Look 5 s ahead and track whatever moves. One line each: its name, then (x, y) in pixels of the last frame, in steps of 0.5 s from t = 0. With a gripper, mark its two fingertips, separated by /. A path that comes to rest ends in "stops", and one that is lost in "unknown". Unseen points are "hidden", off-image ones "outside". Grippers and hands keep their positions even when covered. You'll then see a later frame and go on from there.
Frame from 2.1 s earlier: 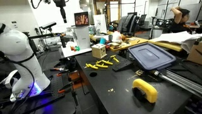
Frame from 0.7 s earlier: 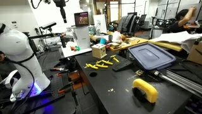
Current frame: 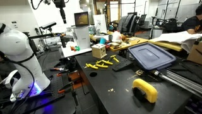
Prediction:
gripper: (66, 23)/(65, 21) (65, 26)/(66, 24) (71, 30)/(72, 27) (75, 33)/(77, 30) (76, 33)/(79, 30) (77, 34)/(80, 31) (80, 37)/(84, 35) (84, 43)/(88, 41) (85, 47)/(90, 45) (87, 51)/(92, 48) (89, 53)/(94, 50)

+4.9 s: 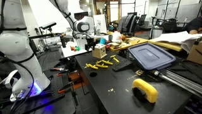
yellow T-handle hex key: (98, 61) (98, 61) (98, 61) (98, 61) (98, 61) (98, 61) (98, 60) (98, 58) (98, 55) (96, 49) (94, 43)
gripper: (89, 53)/(94, 50) (89, 53)/(93, 50) (89, 56)/(94, 53) (93, 59)/(98, 56) (94, 61)/(100, 58) (97, 62)/(100, 61) (98, 62)/(99, 62) (98, 61)/(98, 60) (98, 55)/(98, 55) (97, 47)/(98, 47) (96, 41)/(96, 41)

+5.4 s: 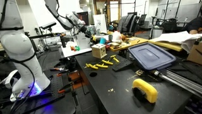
yellow T-handle hex key: (93, 39) (91, 39) (100, 40) (103, 41) (104, 41) (105, 42) (106, 43) (104, 45) (103, 46) stops
gripper: (93, 39)/(93, 39) (90, 40)/(90, 39) (101, 40)/(101, 39) (102, 41)/(102, 41) (105, 41)/(105, 40) (106, 41)/(106, 40) (106, 42)/(107, 42) (104, 45)/(104, 45) (102, 47)/(102, 47) (100, 48)/(101, 46) (95, 42)/(96, 40)

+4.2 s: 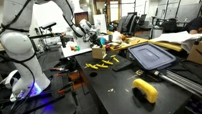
gripper: (102, 48)/(102, 47) (98, 47)/(99, 44) (94, 40)/(95, 38) (95, 36)/(95, 36) (98, 33)/(96, 34) (99, 32)/(96, 33) (99, 33)/(97, 34) (99, 33)/(95, 34) (99, 32)/(94, 34) (101, 32)/(95, 33) (103, 34)/(96, 34)

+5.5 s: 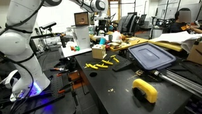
gripper: (105, 36)/(98, 36) (106, 39)/(99, 38) (106, 41)/(99, 39) (106, 43)/(99, 40) (106, 44)/(100, 41) (106, 45)/(100, 42) (105, 46)/(99, 43) (104, 47)/(98, 43) stops

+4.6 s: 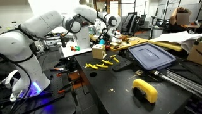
gripper: (105, 47)/(99, 43) (104, 48)/(99, 44) (102, 48)/(99, 46) (102, 45)/(102, 45) (107, 43)/(104, 42) (114, 40)/(108, 39) (112, 42)/(108, 41) stops

